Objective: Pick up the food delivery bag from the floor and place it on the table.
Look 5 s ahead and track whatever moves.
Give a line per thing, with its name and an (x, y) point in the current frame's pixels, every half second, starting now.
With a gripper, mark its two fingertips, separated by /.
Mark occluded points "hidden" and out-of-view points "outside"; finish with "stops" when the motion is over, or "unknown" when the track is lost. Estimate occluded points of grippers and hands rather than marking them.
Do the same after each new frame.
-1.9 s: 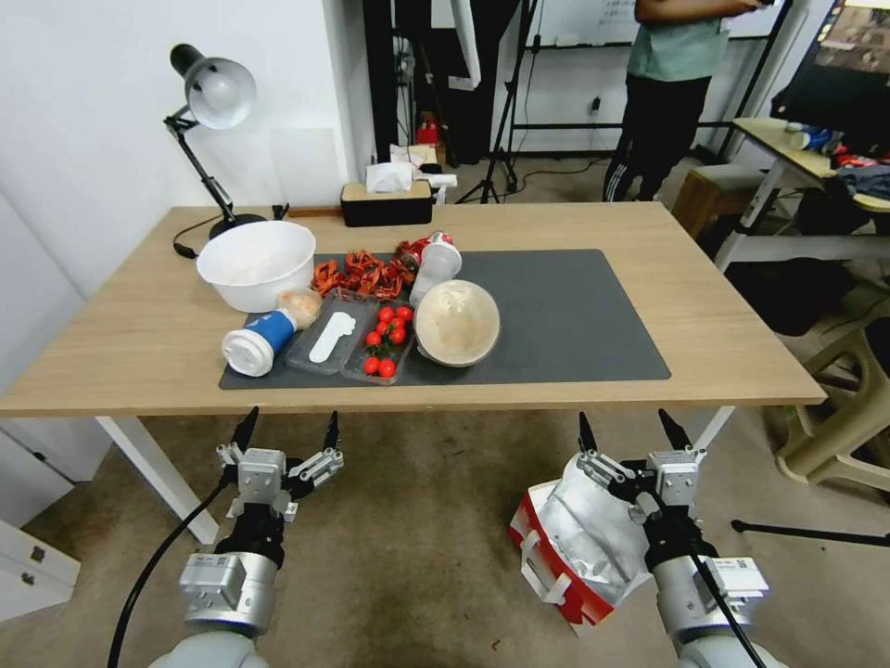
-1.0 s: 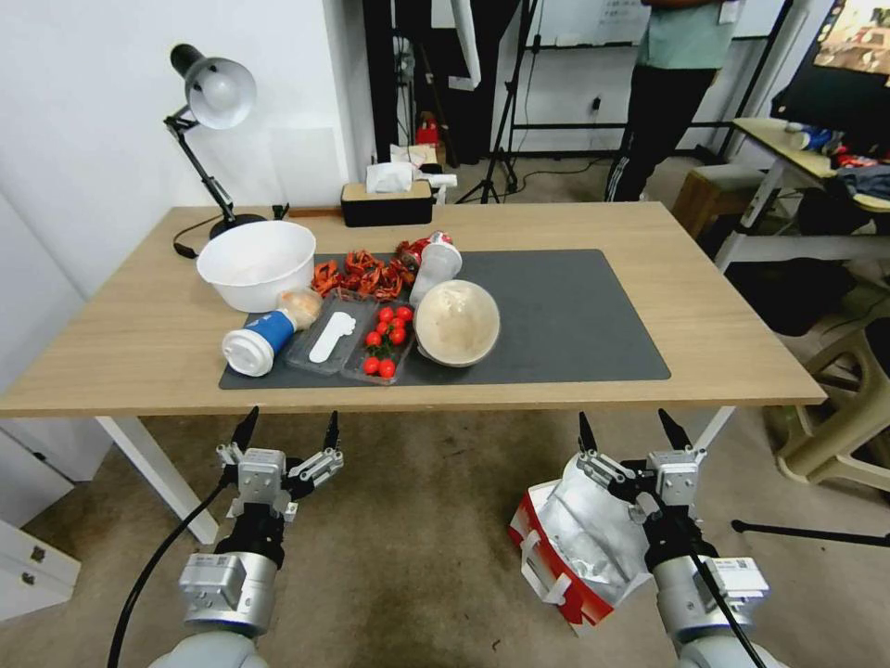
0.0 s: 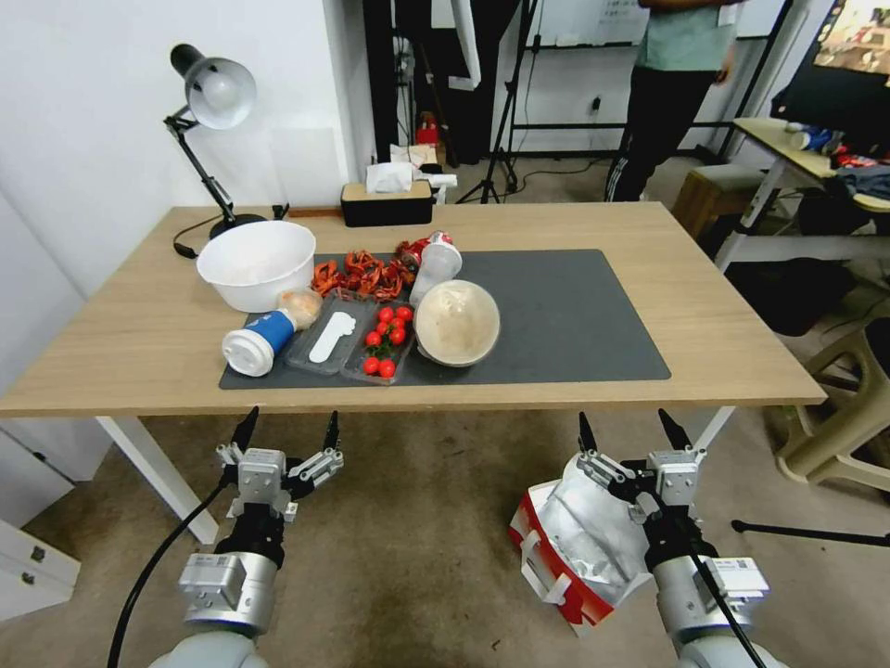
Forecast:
red and white delivery bag: (588, 541) (588, 541) (589, 540) (590, 539) (591, 538) (593, 536) (595, 533) (596, 530) (599, 527) (602, 523) (605, 520)
robot's left gripper: (261, 408)/(337, 412) (248, 397)/(323, 392) (245, 402)/(311, 381) (241, 413)/(308, 393) (247, 415)/(314, 398) (246, 418)/(313, 401) (246, 419)/(314, 403) (253, 421)/(320, 407) stops
robot's right gripper: (660, 412)/(583, 415) (677, 411)/(602, 414) (669, 415)/(599, 421) (666, 418)/(597, 425) (658, 420)/(592, 424) (652, 421)/(588, 424) (647, 422)/(585, 425) stops

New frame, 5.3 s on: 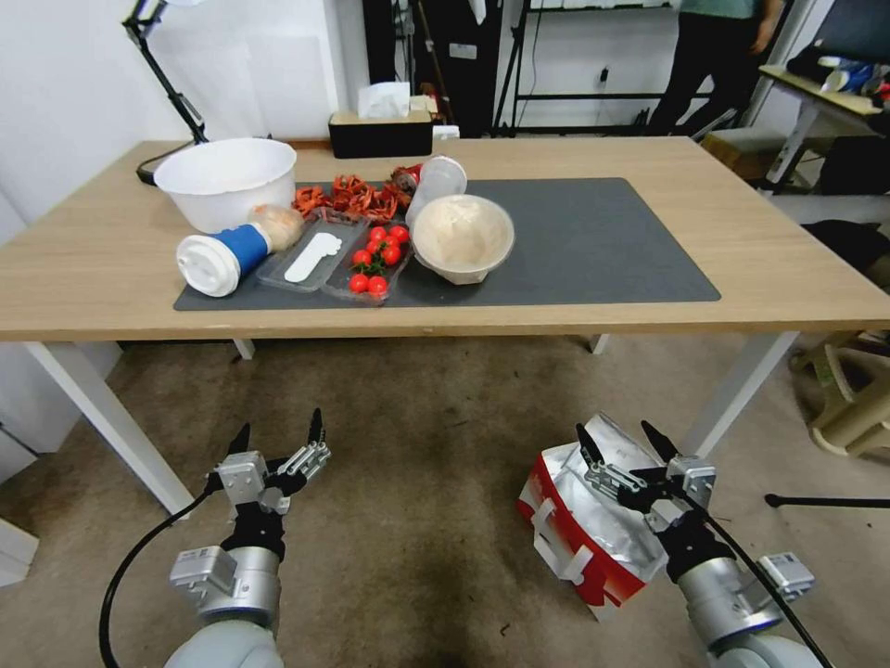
red and white delivery bag: (606, 518) (610, 514) (614, 510) (618, 505) (622, 500) (626, 496) (631, 491) (635, 487) (639, 481) (642, 476) (643, 474)

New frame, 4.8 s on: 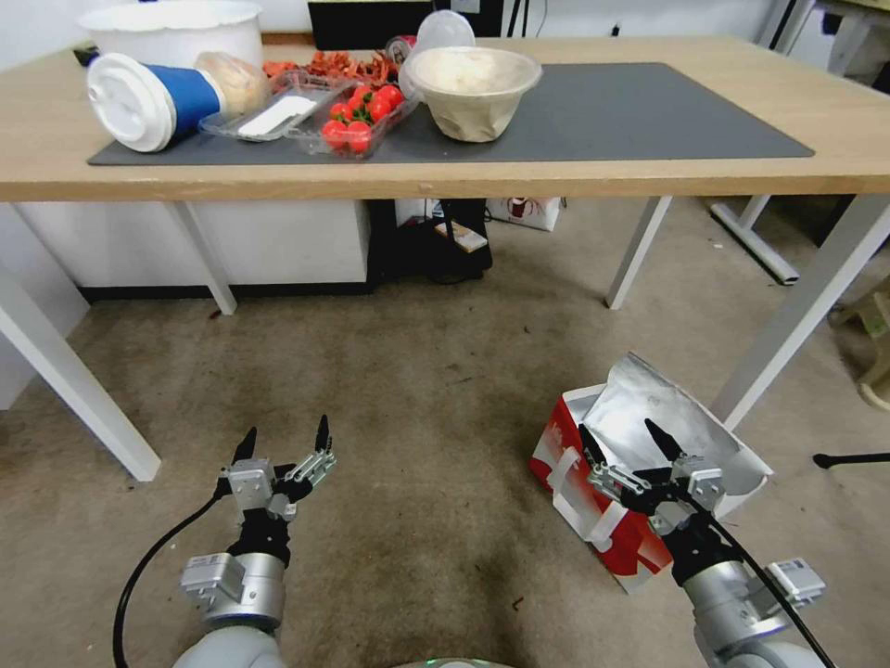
robot's left gripper: (259, 428)/(327, 416) (260, 427)/(328, 416) (266, 423)/(335, 416) (268, 422)/(337, 416) (276, 427)/(344, 421) (282, 434)/(349, 427) (277, 435)/(343, 427) (276, 436)/(343, 427) (272, 435)/(340, 426) stops
robot's right gripper: (646, 422)/(583, 427) (648, 423)/(585, 428) (650, 421)/(586, 426) (714, 397)/(644, 418) (753, 406)/(695, 430) (718, 428)/(673, 453) (710, 427)/(668, 454) (720, 432)/(677, 459) (718, 441)/(687, 459) (709, 448)/(701, 453) (690, 446)/(690, 446)

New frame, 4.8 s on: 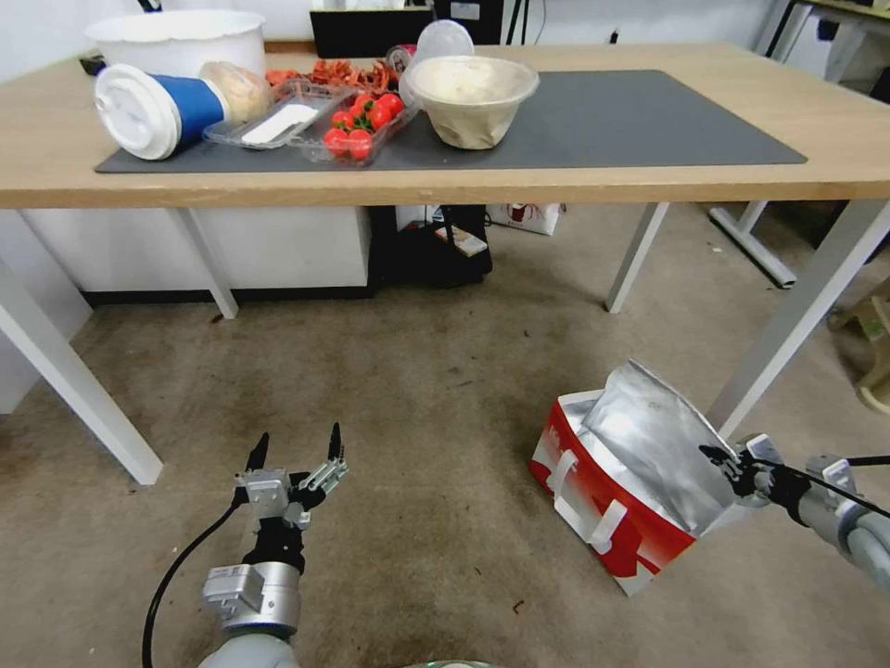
red and white delivery bag: (640, 477) (617, 488) (583, 482) (580, 485) (580, 528) (581, 554) (572, 568) (564, 575) stops
robot's left gripper: (271, 434)/(338, 424) (266, 431)/(334, 421) (263, 426)/(331, 415) (252, 424)/(320, 410) (249, 424)/(318, 409) (248, 424)/(317, 409) (253, 419)/(322, 405) stops
robot's right gripper: (703, 449)/(703, 449) (670, 431)/(670, 431) (632, 398)/(632, 398) (622, 402)/(622, 402) (605, 423)/(605, 423) (599, 431)/(599, 432) (593, 443)/(593, 443) (588, 453)/(588, 454) (587, 457)/(587, 457) stops

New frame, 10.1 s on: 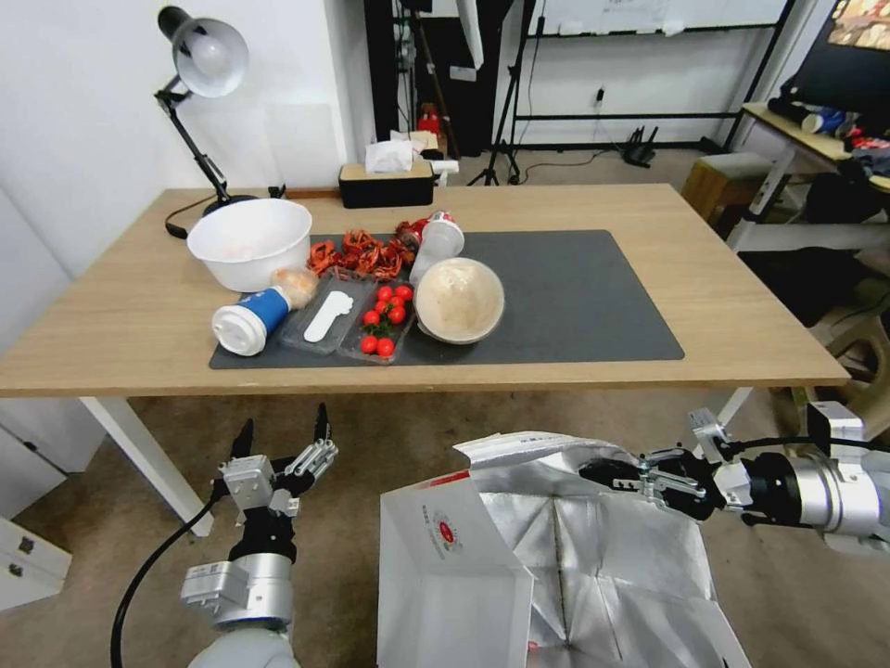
red and white delivery bag: (559, 584) (558, 586) (558, 584) (570, 571) (582, 557) (595, 543) (614, 518) (636, 415) (639, 225) (649, 235) (660, 246)
robot's left gripper: (255, 420)/(324, 404) (254, 420)/(323, 404) (247, 421)/(316, 404) (244, 421)/(313, 402) (244, 419)/(313, 400) (240, 416)/(311, 398) (236, 415)/(308, 397) (232, 414)/(305, 395) (237, 414)/(309, 395) stops
robot's right gripper: (585, 474)/(585, 474) (585, 476)/(585, 476) (585, 473)/(585, 473) (585, 474)/(585, 474) (616, 442)/(616, 442) (646, 404)/(646, 404) (655, 371)/(655, 371) (708, 246)/(708, 246) (765, 95)/(765, 95) (781, 182)/(781, 182) (759, 221)/(759, 220)

